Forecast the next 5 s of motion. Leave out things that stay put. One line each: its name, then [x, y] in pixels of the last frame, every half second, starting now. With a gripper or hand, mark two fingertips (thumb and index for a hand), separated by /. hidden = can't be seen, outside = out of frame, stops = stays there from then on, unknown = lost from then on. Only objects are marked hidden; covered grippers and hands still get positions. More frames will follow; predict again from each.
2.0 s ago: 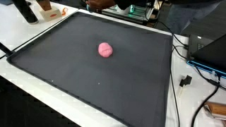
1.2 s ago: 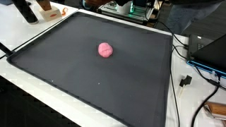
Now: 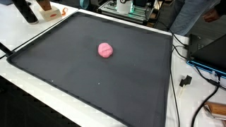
teal measuring spoon: [84, 1] [84, 1] [84, 1] [86, 2] [90, 7] [96, 14] [102, 24] [103, 33] [103, 39] stops
human hand: [203, 16]/[204, 20] [216, 7]/[218, 8] outside outside outside outside outside outside outside outside outside
gripper: outside outside outside outside outside [89, 3]/outside [93, 18]/[99, 12] [95, 29]/[101, 23] [94, 34]/[100, 28] [94, 35]/[99, 30] [93, 34]/[98, 28]

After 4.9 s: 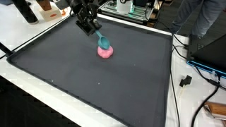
teal measuring spoon: [102, 39] [101, 35] [100, 34] [99, 36] [98, 36] [96, 34] [94, 30] [91, 26] [90, 31] [90, 35] [90, 37]
gripper: [93, 34]/[98, 29] [92, 29]/[98, 23] [92, 26]/[100, 21] [91, 26]/[101, 25] [93, 26]/[103, 25] [92, 25]/[102, 25] [77, 20]/[87, 23] [88, 13]/[99, 19] [93, 25]/[102, 31] [93, 30]/[101, 37] [93, 33]/[100, 40]

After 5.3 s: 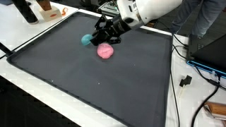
teal measuring spoon: [90, 38] [89, 40] [87, 39] [83, 39] [85, 37] [88, 34] [96, 26] [100, 18] [102, 16] [102, 15] [104, 17]
gripper: [93, 35]/[99, 42] [92, 38]/[98, 44] [90, 37]/[96, 44] [85, 35]/[92, 43] [81, 32]/[91, 38] [86, 23]/[98, 28] [92, 14]/[104, 17] [96, 5]/[108, 7] [97, 1]/[109, 3] stops

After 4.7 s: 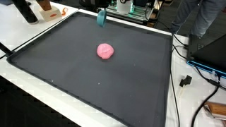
teal measuring spoon: [102, 15] [105, 17] [108, 18] [109, 21] [107, 27] [104, 34] [103, 40] [102, 44] [102, 45] stops
gripper: [97, 1]/[109, 3] [100, 6]/[112, 6] [98, 9]/[108, 3] [97, 15]/[105, 7] [94, 25]/[100, 17] [93, 32]/[98, 25] [93, 39]/[97, 33] [92, 43]/[96, 37] [91, 45]/[95, 39] stops

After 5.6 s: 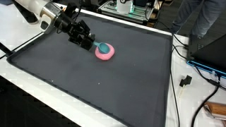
teal measuring spoon: [101, 47] [101, 46] [101, 46] [101, 46] [101, 46] [101, 38] [100, 27] [97, 22] [93, 22] [89, 22] [88, 23]
gripper: [90, 46]/[94, 41] [90, 46]/[94, 41] [90, 45]/[94, 41] [90, 45]/[95, 40] [91, 44]/[96, 39] [89, 35]/[96, 29] [88, 22]/[96, 16] [86, 12]/[98, 8] [84, 9]/[96, 7] [81, 9]/[94, 9] [82, 11]/[94, 11]

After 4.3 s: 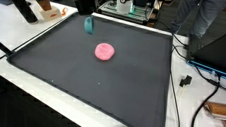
teal measuring spoon: [89, 22] [89, 23] [87, 23] [86, 23] [85, 23] [85, 24] [84, 25] [84, 29] hidden hidden hidden
gripper: [81, 9]/[94, 8] [82, 10]/[94, 11] [82, 11]/[94, 11] [79, 10]/[91, 13] [83, 12]/[93, 19] [86, 14]/[92, 23] [86, 19]/[91, 29] [85, 24]/[90, 33] [83, 26]/[88, 35] [82, 27]/[87, 36] [79, 27]/[85, 35]

